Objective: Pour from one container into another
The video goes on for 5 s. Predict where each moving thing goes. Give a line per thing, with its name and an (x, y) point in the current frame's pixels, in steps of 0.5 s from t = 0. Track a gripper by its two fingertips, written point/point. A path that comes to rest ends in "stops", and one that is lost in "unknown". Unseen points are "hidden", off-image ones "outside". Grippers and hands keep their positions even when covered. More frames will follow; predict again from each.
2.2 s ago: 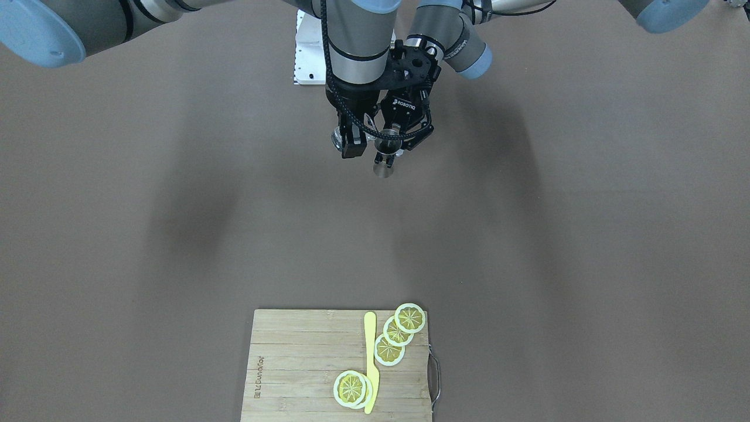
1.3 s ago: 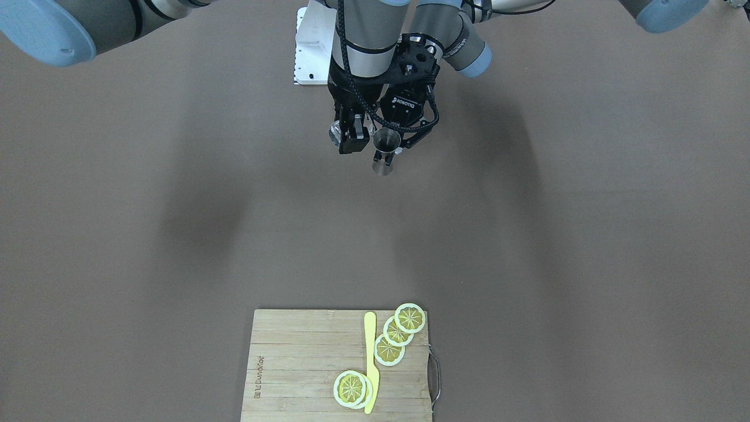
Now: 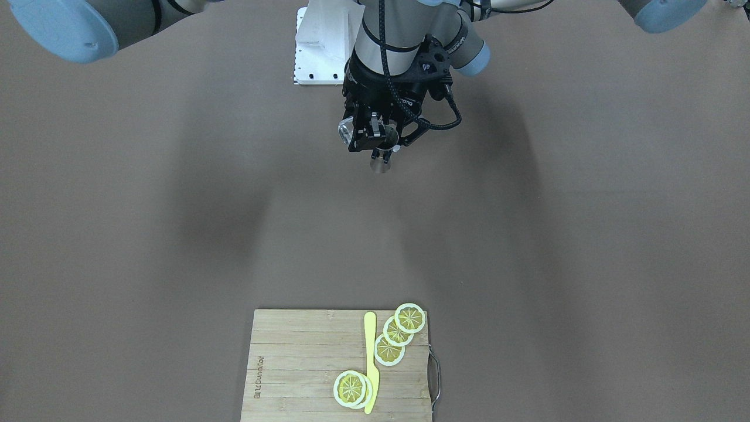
small clear glass cup: (359, 130) (352, 133) (346, 136) (325, 132) (281, 121) (238, 125) (194, 130) (153, 152) (138, 171) (127, 185) (124, 190)
metal double-cone jigger: (383, 148) (383, 147) (382, 147) (384, 146) (397, 144) (428, 145) (458, 146) (498, 147) (520, 149) (537, 155) (547, 168)
robot's left gripper: (385, 164)/(375, 160) (385, 164)/(375, 160) (384, 163)/(375, 159) (385, 163)/(375, 159) (395, 162)/(385, 159) (415, 165)/(405, 161) (459, 163)/(449, 160) (499, 162)/(489, 160) (520, 164)/(510, 162) (542, 170)/(532, 168) (545, 182)/(535, 181)
robot's right gripper: (348, 127)/(354, 150) (349, 129)/(356, 152) (345, 137)/(351, 159) (322, 133)/(327, 156) (275, 127)/(278, 148) (239, 131)/(240, 150) (203, 136)/(200, 155) (165, 156)/(159, 175) (151, 174)/(143, 193) (143, 187)/(135, 205) (142, 192)/(134, 211)

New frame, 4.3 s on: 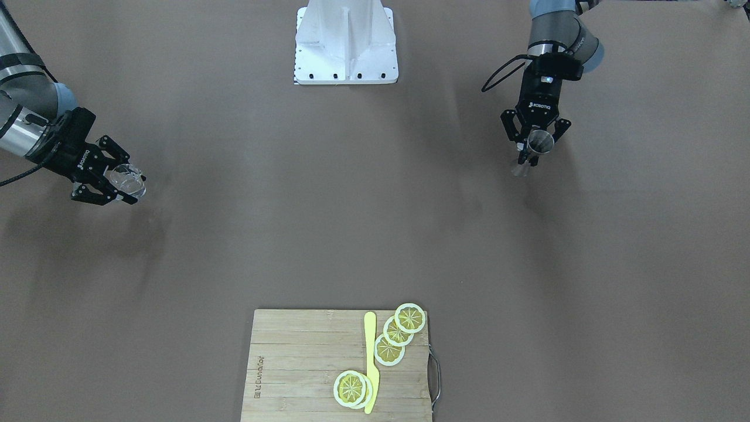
small clear glass cup: (128, 183) (125, 188) (121, 194) (119, 197) (119, 199) (119, 199) (120, 200) (123, 202) stops
metal double-cone jigger: (534, 151) (544, 164) (553, 176) (560, 188) (562, 197) stops
robot's left gripper: (532, 167)/(522, 165) (546, 178)/(536, 177) (552, 192)/(542, 191) (560, 204)/(551, 203) (562, 211)/(553, 211) stops
robot's right gripper: (144, 182)/(137, 201) (142, 191)/(135, 210) (139, 192)/(131, 211) (138, 195)/(129, 214) (136, 196)/(128, 215) (136, 196)/(127, 215) (136, 196)/(128, 214) (139, 196)/(130, 215) (140, 192)/(128, 220) (137, 188)/(121, 223) (115, 186)/(98, 223)

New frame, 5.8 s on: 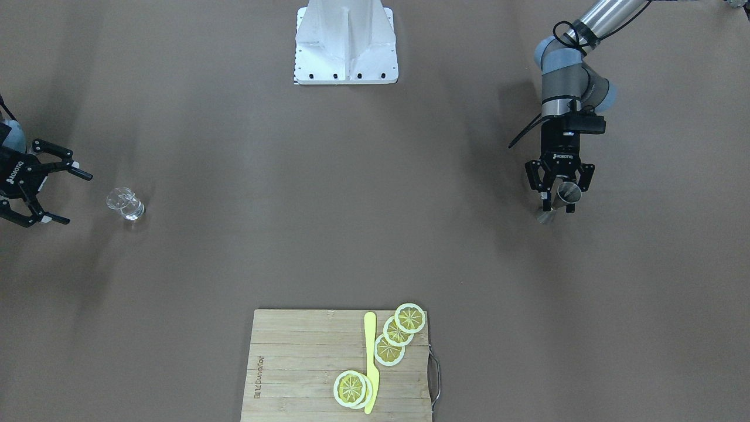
robot's left gripper: (575, 211)/(552, 210) (584, 205)/(557, 204) (584, 200)/(549, 197) (571, 190)/(533, 186) (576, 170)/(538, 163) (586, 157)/(550, 149) (611, 171)/(577, 165) (629, 181)/(596, 178) (647, 193)/(612, 194) (680, 192)/(646, 195) (720, 180)/(683, 182)
robot's right gripper: (77, 184)/(51, 226) (26, 210)/outside outside outside outside outside outside outside outside outside outside

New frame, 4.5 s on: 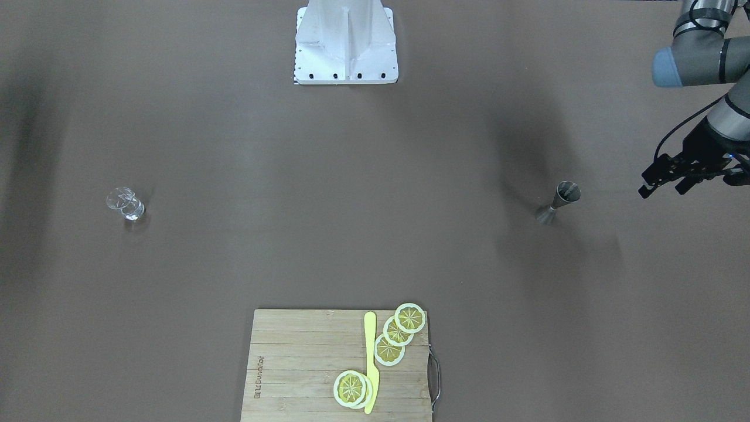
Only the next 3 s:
robot's left gripper: (678, 192)/(643, 195) (718, 181)/(682, 183) outside/(718, 161) outside/(726, 159) outside/(732, 158) outside/(736, 157) outside/(738, 156)

